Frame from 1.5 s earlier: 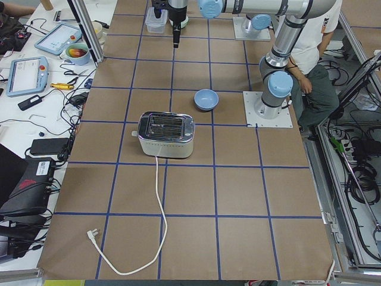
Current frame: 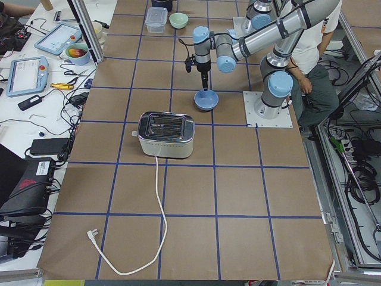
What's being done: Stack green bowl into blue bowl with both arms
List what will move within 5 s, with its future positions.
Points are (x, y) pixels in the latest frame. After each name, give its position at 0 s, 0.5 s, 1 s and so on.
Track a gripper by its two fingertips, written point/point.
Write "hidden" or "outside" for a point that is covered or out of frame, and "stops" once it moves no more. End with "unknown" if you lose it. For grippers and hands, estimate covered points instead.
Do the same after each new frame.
blue bowl: (206, 99) (206, 99) (198, 91) (185, 74) (172, 61) (167, 58) (163, 56) stops
right gripper: (205, 91)/(205, 86) (207, 93)/(207, 90) (200, 85)/(200, 82) (186, 68)/(186, 66) (173, 54)/(173, 52) (168, 52)/(168, 49) (164, 50)/(164, 47) (163, 52)/(163, 49) (162, 54)/(162, 50) (169, 51)/(169, 47) (174, 48)/(174, 44)

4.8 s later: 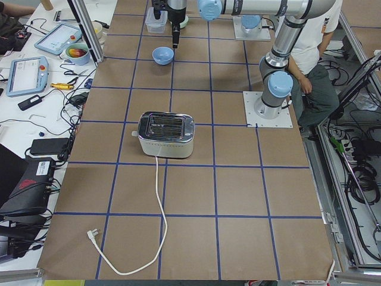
green bowl: (179, 20) (178, 20) (177, 20) (175, 20) (167, 30) (162, 42) (162, 49) stops
left gripper: (180, 14)/(181, 11) (180, 17)/(180, 14) (179, 16)/(179, 14) (177, 16)/(178, 14) (170, 26)/(171, 24) (166, 38)/(167, 36) (165, 44)/(165, 42) (163, 42)/(165, 39) (163, 24)/(164, 21) outside outside

